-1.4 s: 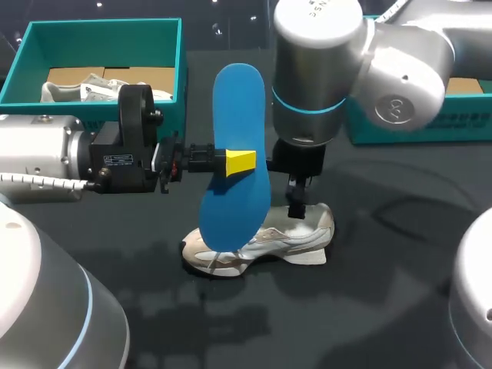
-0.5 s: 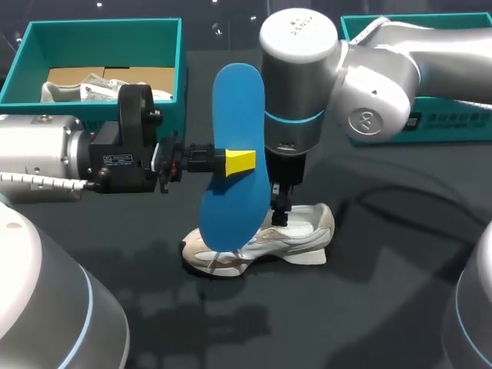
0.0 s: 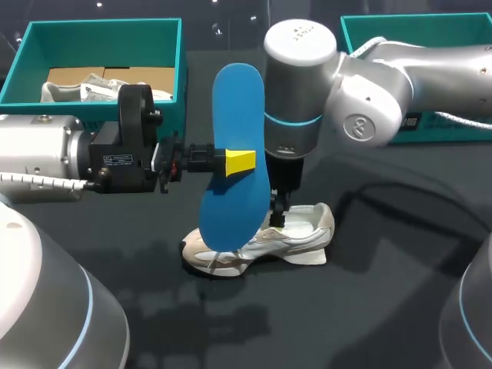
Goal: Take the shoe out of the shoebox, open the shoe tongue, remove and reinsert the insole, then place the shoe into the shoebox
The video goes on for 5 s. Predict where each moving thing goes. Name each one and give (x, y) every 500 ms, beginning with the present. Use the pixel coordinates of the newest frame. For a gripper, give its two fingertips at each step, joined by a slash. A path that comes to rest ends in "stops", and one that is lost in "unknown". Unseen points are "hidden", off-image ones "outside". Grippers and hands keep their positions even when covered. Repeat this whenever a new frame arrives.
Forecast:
white sneaker: (261, 241) (261, 236) (261, 232) (261, 228) (265, 226) (269, 225) (270, 225) stops
robot's right gripper: (275, 232)/(278, 208) (274, 226)/(275, 224) (276, 224)/(276, 223) (281, 222)/(282, 221) (281, 219)/(282, 218) (285, 227)/(287, 226) (285, 232)/(286, 231) (291, 234)/(292, 233) (283, 234)/(299, 234) (281, 221)/(320, 218) (301, 190)/(333, 195)

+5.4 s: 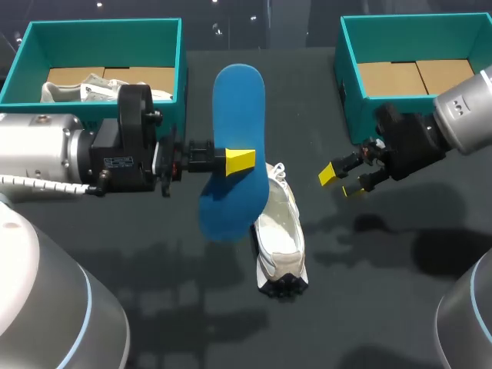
blue and black insole: (236, 155) (239, 132) (245, 136) (244, 142) (244, 133) (257, 124) (277, 129) (289, 131) (290, 134) (289, 134) (293, 140)
robot's left gripper: (254, 156)/(254, 158) (256, 141)/(256, 144) (256, 143)/(256, 147) (262, 149)/(261, 152) (255, 139)/(255, 141) (273, 138)/(272, 140) (293, 139)/(293, 141) (305, 142)/(305, 144) (306, 146)/(306, 148) (305, 146)/(304, 148) (282, 134)/(276, 158)
robot's right gripper: (320, 184)/(342, 193) (328, 155)/(340, 176) (334, 133)/(338, 157) (337, 126)/(336, 152) (330, 115)/(324, 145) (323, 107)/(316, 136) (303, 109)/(296, 134) (295, 117)/(291, 130) (288, 121)/(286, 129) (285, 123)/(284, 125) (293, 127)/(292, 129)

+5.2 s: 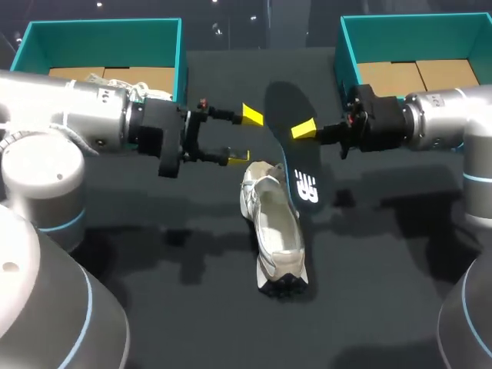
blue and black insole: (296, 145) (289, 141) (285, 144) stops
robot's left gripper: (261, 125)/(250, 156) (237, 110)/(222, 145) (229, 88)/(204, 124) (250, 49)/(215, 83) (293, 50)/(247, 72) (313, 60)/(263, 68) (318, 62)/(268, 62) (283, 74)/(234, 80) (252, 82)/(205, 102) (241, 87)/(204, 119) (228, 98)/(203, 130)
robot's right gripper: (291, 135)/(291, 137) (285, 132)/(285, 134) (277, 137)/(277, 139) stops

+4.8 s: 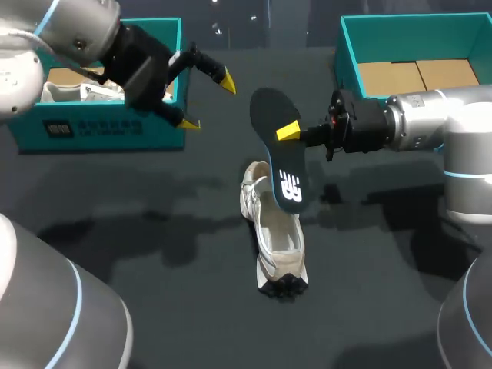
blue and black insole: (282, 147) (282, 147) (273, 150) (269, 151) (265, 152) (261, 154) (257, 159) (252, 165) (246, 165) (246, 162) (262, 170)
robot's left gripper: (232, 93)/(200, 125) (228, 102)/(216, 136) (229, 106)/(232, 140) (248, 112)/(245, 136) (261, 122)/(259, 135) (266, 130)/(266, 132) (264, 134)/(264, 136) (254, 140)/(254, 143) (248, 145)/(248, 148) (260, 160)/(259, 163) (267, 175)/(267, 178)
robot's right gripper: (277, 137)/(276, 139) (277, 137)/(276, 139) (268, 138)/(268, 140) (263, 141)/(263, 143) (259, 142)/(259, 144) (258, 142)/(258, 144) (281, 137)/(279, 152) (295, 137)/(294, 153) (316, 162)/(316, 161) (330, 196)/(333, 180) (333, 218)/(335, 190)

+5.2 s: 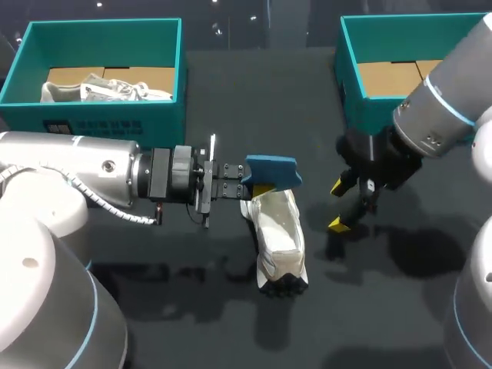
blue and black insole: (271, 175) (277, 191) (282, 201) (284, 206) (284, 214) (282, 215) (278, 218) stops
robot's left gripper: (275, 184)/(275, 187) (278, 203)/(278, 206) (286, 216)/(286, 219) (287, 219)/(287, 222) (288, 228)/(287, 231) (290, 227)/(290, 229) (285, 230)/(285, 232) (283, 227)/(283, 229) (282, 217)/(284, 230) (293, 218)/(294, 235) (290, 225)/(290, 227)
robot's right gripper: (333, 230)/(334, 199) (329, 249)/(327, 215) (317, 265)/(315, 228) (311, 267)/(308, 230) stops

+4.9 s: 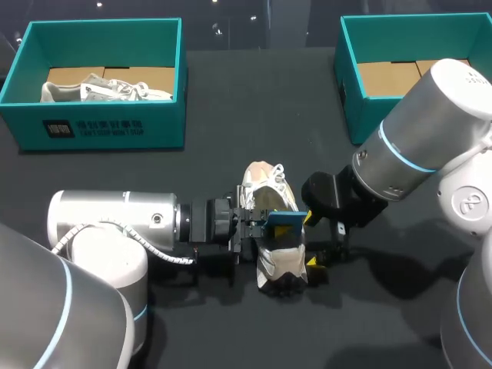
robot's left gripper: (292, 225)/(292, 227) (285, 220)/(284, 223) (285, 216)/(283, 237) (287, 232)/(286, 235) (294, 229)/(294, 236) (290, 228)/(291, 245) (283, 231)/(283, 234) (285, 218)/(285, 236) (278, 235)/(278, 239) (286, 226)/(285, 229) (280, 224)/(275, 243)

